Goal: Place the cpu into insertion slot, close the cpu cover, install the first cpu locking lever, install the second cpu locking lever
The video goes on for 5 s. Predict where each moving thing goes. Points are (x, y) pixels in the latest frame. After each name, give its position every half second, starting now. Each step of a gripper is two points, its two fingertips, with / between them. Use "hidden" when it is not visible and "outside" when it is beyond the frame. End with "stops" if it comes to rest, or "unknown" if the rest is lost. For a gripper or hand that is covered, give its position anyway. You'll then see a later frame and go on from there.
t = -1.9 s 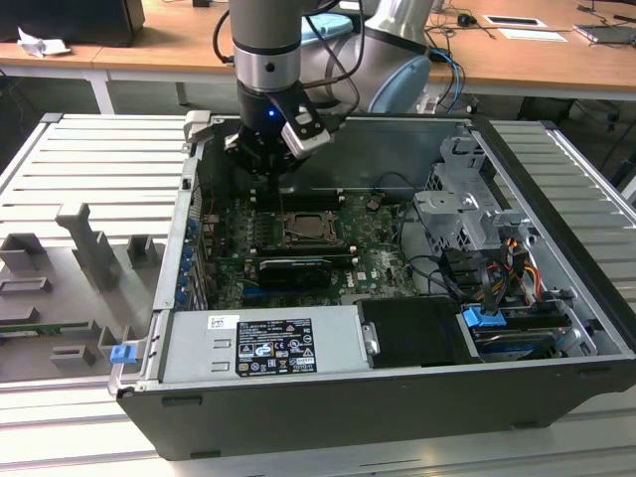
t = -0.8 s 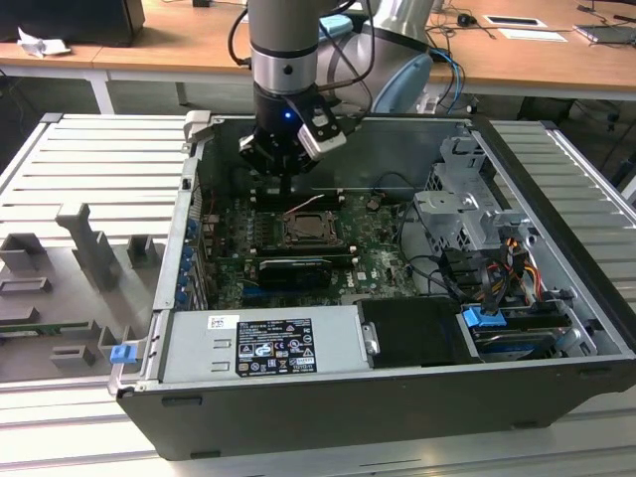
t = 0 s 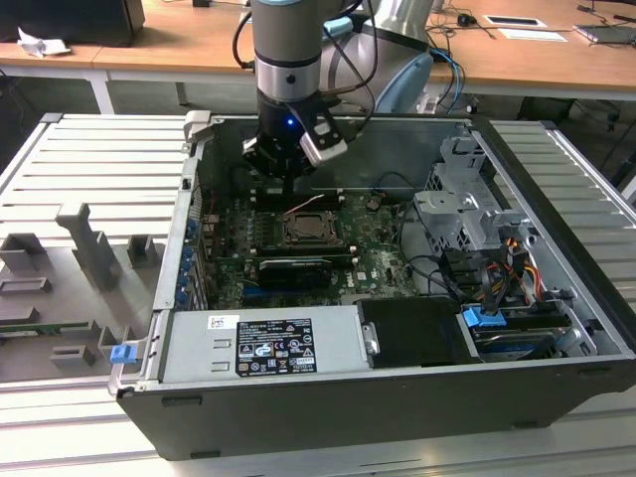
gripper: (288, 197)/(288, 197) (288, 195)/(288, 195) (289, 196)/(289, 196) (292, 198)/(292, 198) (294, 198)/(294, 198) (295, 199)/(294, 199) (297, 200)/(297, 200) stops

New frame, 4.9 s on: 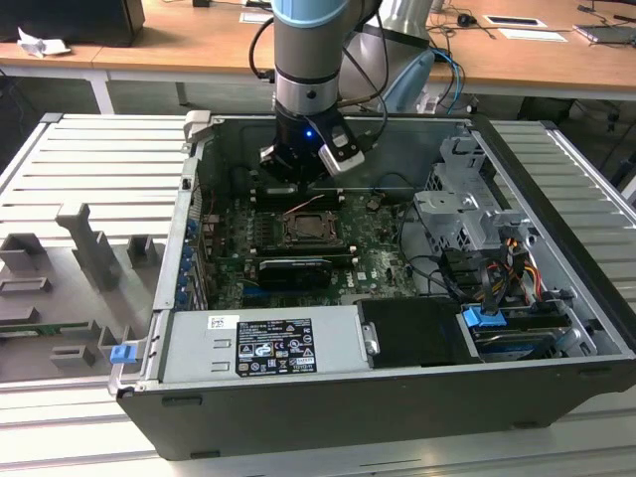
gripper: (301, 201)/(301, 201) (303, 201)/(303, 201) (304, 202)/(303, 202) (304, 202)/(303, 202) (304, 203)/(304, 203) (305, 203)/(305, 203) (308, 203)/(307, 203) (309, 204)/(309, 204) (311, 205)/(311, 205) stops

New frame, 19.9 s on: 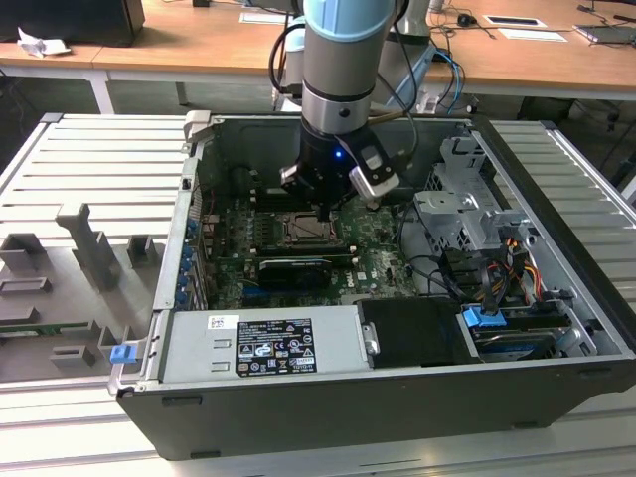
gripper: (323, 222)/(323, 222) (324, 223)/(324, 223) (324, 226)/(324, 226) (325, 229)/(324, 229) (325, 231)/(325, 231) (325, 234)/(324, 234) (325, 236)/(324, 236) (325, 239)/(325, 239) (323, 238)/(323, 238) (317, 238)/(316, 238) (307, 238)/(306, 238)

